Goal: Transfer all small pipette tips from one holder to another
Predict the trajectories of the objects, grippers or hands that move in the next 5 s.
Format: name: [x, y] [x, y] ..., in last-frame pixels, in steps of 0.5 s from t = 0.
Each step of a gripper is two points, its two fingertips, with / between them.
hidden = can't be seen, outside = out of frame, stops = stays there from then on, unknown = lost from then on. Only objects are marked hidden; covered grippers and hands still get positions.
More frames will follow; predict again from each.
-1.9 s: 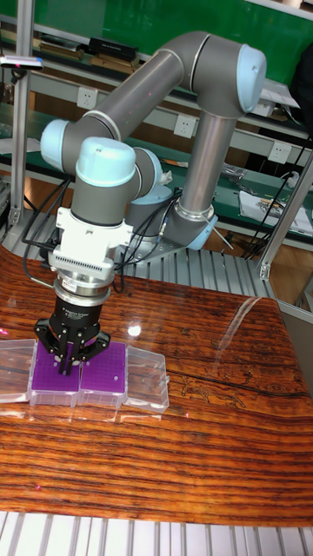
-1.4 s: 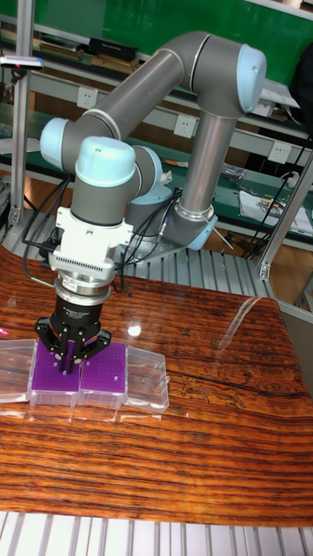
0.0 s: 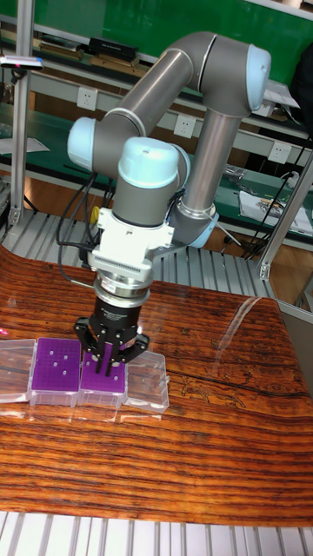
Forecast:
purple tip box with clear lid: [39, 372] [39, 372] [39, 372] [39, 372] [39, 372] [39, 372] [39, 372] [36, 371] [34, 371] stops
purple tip box with clear lid: [124, 376] [124, 376] [124, 376] [124, 376] [124, 376] [124, 376] [123, 375] [120, 374] [118, 374] stops
small clear pipette tip: [65, 373] [65, 373] [65, 373] [65, 373] [65, 373] [64, 373] [64, 373] [60, 373] [58, 373] [56, 373] [55, 373]
small clear pipette tip: [116, 378] [116, 378] [116, 378] [116, 378] [116, 378] [116, 378] hidden hidden hidden [106, 374] hidden
small clear pipette tip: [88, 364] [88, 364] [88, 364] [88, 364] [88, 364] [88, 363] [88, 363] [86, 361] [84, 360] [82, 359] hidden
small clear pipette tip: [55, 364] [55, 364] [55, 364] [55, 364] [55, 364] [55, 364] [55, 364] [51, 364] [49, 364] stops
small clear pipette tip: [51, 353] [51, 353] [51, 353] [51, 353] [51, 353] [51, 353] [51, 353] [48, 352] [46, 352] stops
small clear pipette tip: [66, 357] [66, 357] [66, 357] [66, 357] [66, 357] [66, 357] [66, 357] [62, 357] [60, 357] stops
black two-finger gripper: [97, 373]/[108, 375] [103, 375]/[114, 377] [109, 376]/[121, 379] [110, 378]/[122, 381] [111, 379]/[122, 382] [111, 379]/[120, 382] [111, 378]/[117, 380] [109, 377]/[114, 379] [106, 374]/[111, 376] [104, 371]/[108, 373] [97, 368]/[101, 370]

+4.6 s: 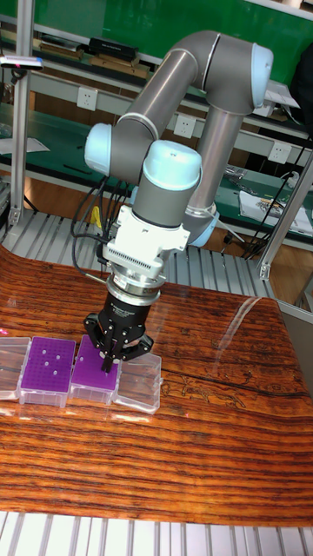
small clear pipette tip: [106, 374] hidden hidden hidden hidden [259, 360] stops
black two-finger gripper: [103, 370]/[108, 372] [94, 367]/[99, 369] [84, 364]/[88, 365] [75, 360]/[80, 362] [77, 358]/[82, 359] [79, 356]/[84, 357] [87, 349]/[100, 350] [88, 347]/[105, 347] [84, 349]/[99, 346] [83, 356]/[97, 351] [85, 365]/[97, 359]

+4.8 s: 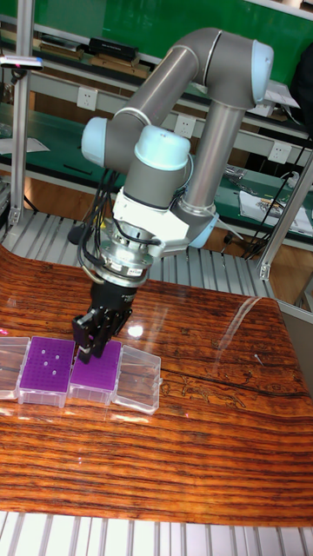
black two-finger gripper: [84, 363]/[97, 357] [85, 370]/[97, 363] [86, 372]/[98, 364] [86, 371]/[98, 362] [85, 369]/[98, 360] [83, 367]/[97, 358] [81, 364]/[94, 355] [80, 361]/[93, 352] [81, 359]/[93, 350] stops

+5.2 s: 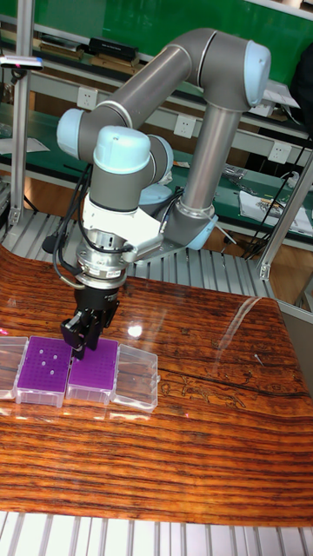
black two-finger gripper: [78, 359]/[91, 349] [78, 362]/[91, 352] [77, 365]/[90, 355] [77, 367]/[89, 358] [77, 368]/[89, 359] [76, 368]/[89, 360] [77, 368]/[88, 361] [79, 368]/[86, 363] [81, 368]/[86, 365] [81, 368]/[85, 366] [76, 365]/[85, 360]

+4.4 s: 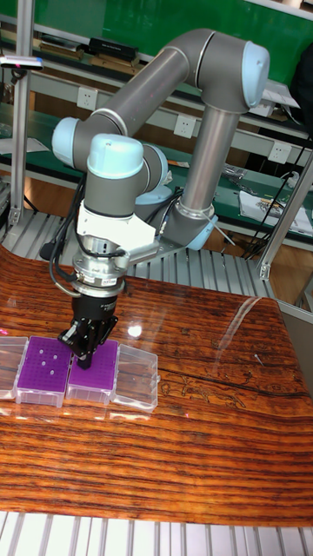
purple tip box with clear lid: [113, 374] [113, 374] [113, 374] [113, 374] [113, 374] [113, 374] [113, 374] [113, 376] [113, 378] [112, 380] [110, 380]
small clear pipette tip: [52, 372] [52, 372] [51, 372] [51, 372] [51, 372] [51, 372] [51, 372] [50, 372] [49, 373] [48, 373] [45, 374]
black two-finger gripper: [83, 369]/[86, 367] [77, 366]/[85, 361] [71, 362]/[84, 355] [70, 362]/[84, 354] [72, 363]/[85, 356] [74, 364]/[86, 358] [75, 366]/[86, 360] [75, 366]/[84, 361] [75, 367]/[83, 362] [75, 367]/[81, 363] [73, 365]/[79, 362]

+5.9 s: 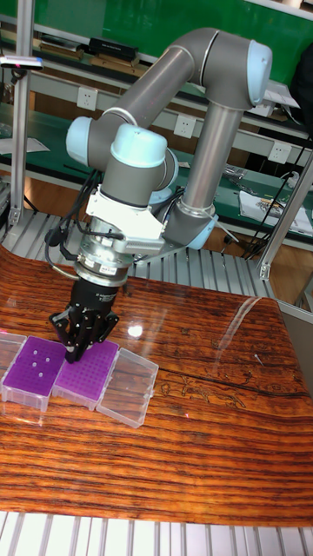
small clear pipette tip: hidden [67, 362] [61, 358] [56, 359] [52, 361] hidden hidden hidden hidden hidden [58, 365]
black two-finger gripper: [69, 363]/[76, 360] [65, 360]/[71, 358] [59, 356]/[65, 354] [53, 356]/[59, 354] [49, 360]/[55, 358] [46, 364]/[53, 363] [50, 366]/[57, 364] [52, 365]/[60, 363] [51, 361]/[61, 359] [50, 356]/[62, 355] [50, 353]/[63, 352]

